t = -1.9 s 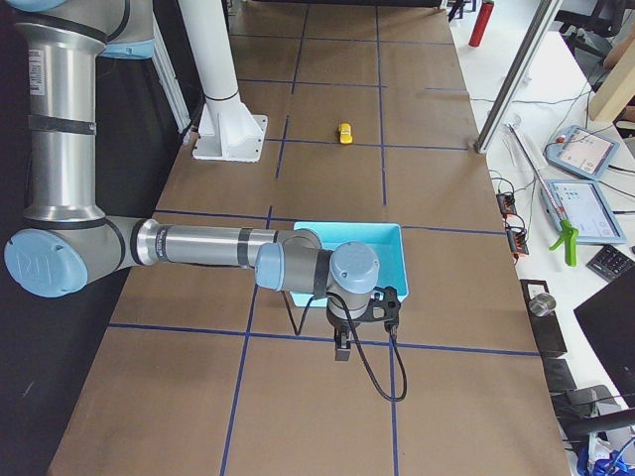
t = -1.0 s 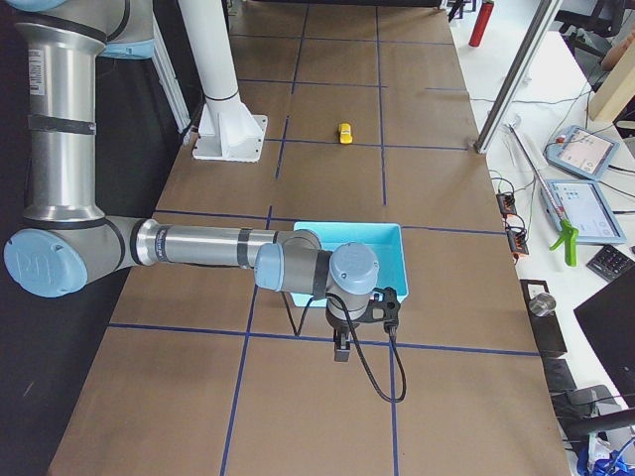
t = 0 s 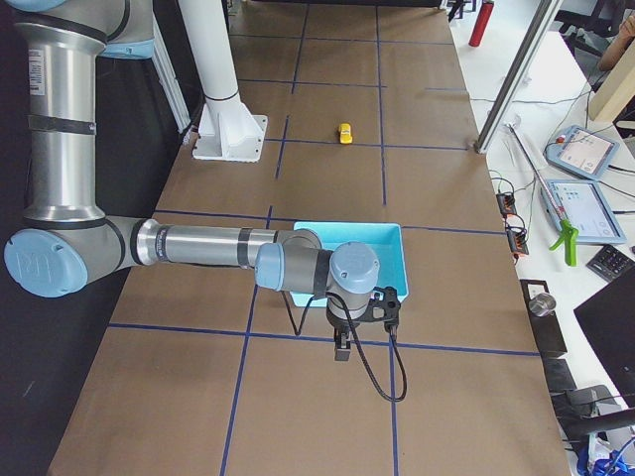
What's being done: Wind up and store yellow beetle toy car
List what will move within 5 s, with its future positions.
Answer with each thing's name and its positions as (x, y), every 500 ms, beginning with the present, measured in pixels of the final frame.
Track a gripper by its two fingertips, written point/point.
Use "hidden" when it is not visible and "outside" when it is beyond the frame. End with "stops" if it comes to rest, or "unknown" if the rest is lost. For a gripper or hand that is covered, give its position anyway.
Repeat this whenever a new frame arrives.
robot's left gripper: outside/(364, 5) outside/(366, 6) (372, 6)/(367, 13) (373, 29)/(363, 35) (368, 59)/(354, 61) (355, 89)/(336, 90) (357, 113)/(336, 114) (355, 131)/(332, 131) (357, 129)/(335, 126) (360, 132)/(339, 129) (361, 137)/(340, 135)

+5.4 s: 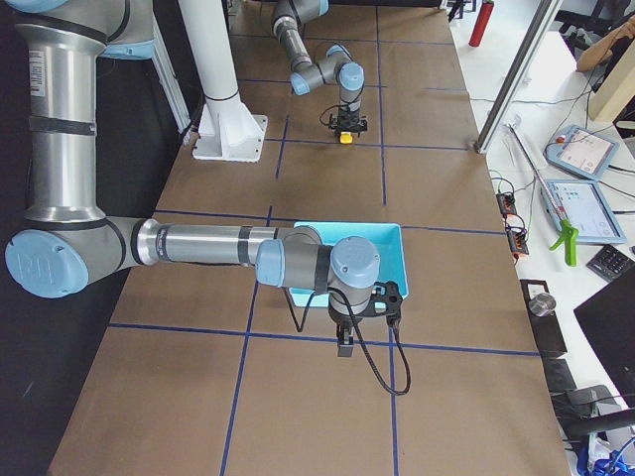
robot's left gripper: (358, 140)/(337, 138) (355, 142)/(335, 140) (349, 146)/(337, 145) (351, 149)/(339, 148) stops

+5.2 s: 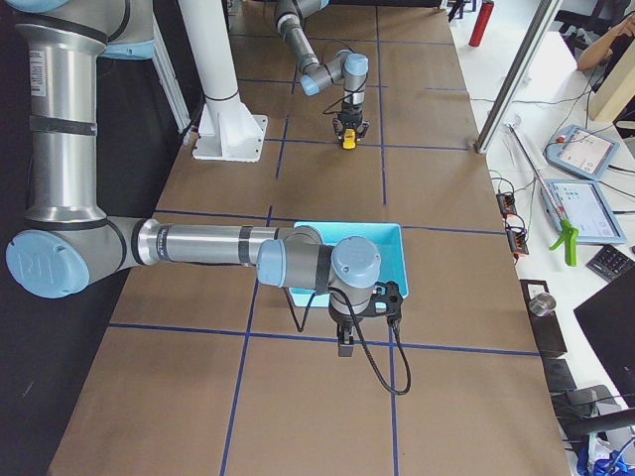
yellow beetle toy car: (349, 139) (348, 137) (348, 134) (348, 131) (348, 126) (347, 122) (347, 119) (347, 117) (346, 115) (344, 129) (340, 150)
robot's left gripper: (354, 150)/(343, 149) (354, 148)/(342, 146) (354, 145)/(342, 143) (353, 144)/(342, 141) (354, 140)/(343, 137) (353, 136)/(341, 134) (352, 131)/(341, 129) (351, 128)/(341, 126) (351, 127)/(340, 125) (350, 126)/(339, 123) (353, 125)/(335, 120)

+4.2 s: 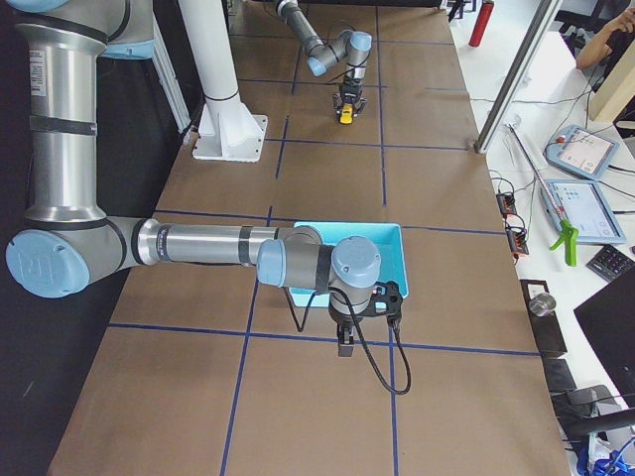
yellow beetle toy car: (346, 114) (343, 135) (339, 156) (336, 173) hidden hidden (330, 221) stops
robot's left gripper: (351, 126)/(340, 124) (350, 125)/(339, 123) (354, 124)/(335, 120) (354, 124)/(335, 120) (359, 121)/(339, 117) (373, 105)/(354, 103) (384, 81)/(367, 83) (387, 55)/(374, 60) (383, 22)/(374, 29) outside/(366, 8) (363, 1)/(362, 9)
robot's right gripper: (343, 312)/(343, 348) (342, 313)/(343, 349) (342, 313)/(342, 350) (343, 312)/(343, 348) (356, 288)/(361, 323) (368, 242)/(377, 274) (364, 207)/(379, 233) (350, 184)/(370, 203) (339, 169)/(364, 181) (330, 176)/(356, 184) (318, 198)/(344, 201)

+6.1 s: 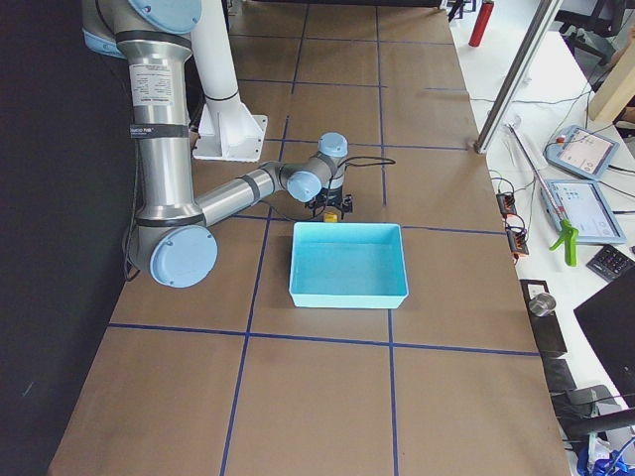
yellow beetle toy car: (330, 221) (330, 221) (332, 218) (336, 209) (341, 199) (345, 195) (346, 228) (344, 245) (342, 258) (340, 266) (339, 268)
robot's right gripper: (315, 216)/(341, 218) (315, 219)/(340, 221) (314, 222)/(339, 224) (321, 220)/(333, 221) (328, 195)/(340, 197) (337, 189)/(350, 190) (338, 222)/(353, 223) (339, 244)/(354, 245) (338, 258)/(352, 259) (331, 264)/(345, 265) (331, 267)/(345, 269)

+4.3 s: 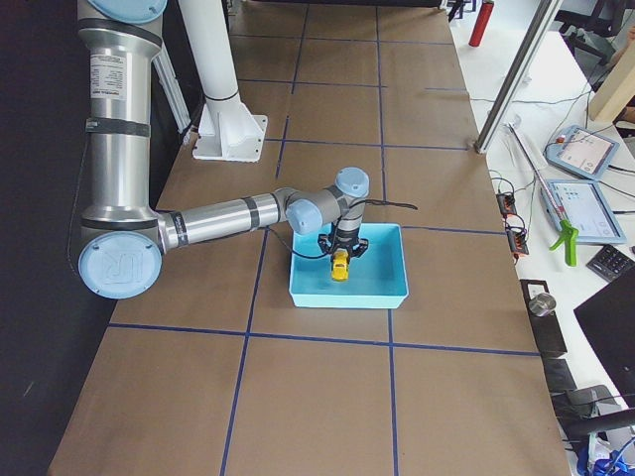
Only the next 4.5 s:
robot's right gripper: (333, 261)/(347, 262) (331, 268)/(345, 270) (332, 265)/(345, 266) (326, 261)/(352, 263) (328, 245)/(357, 250) (334, 246)/(363, 260) (339, 267)/(355, 296) (341, 299)/(340, 334) (340, 306)/(337, 342) (342, 295)/(339, 331)

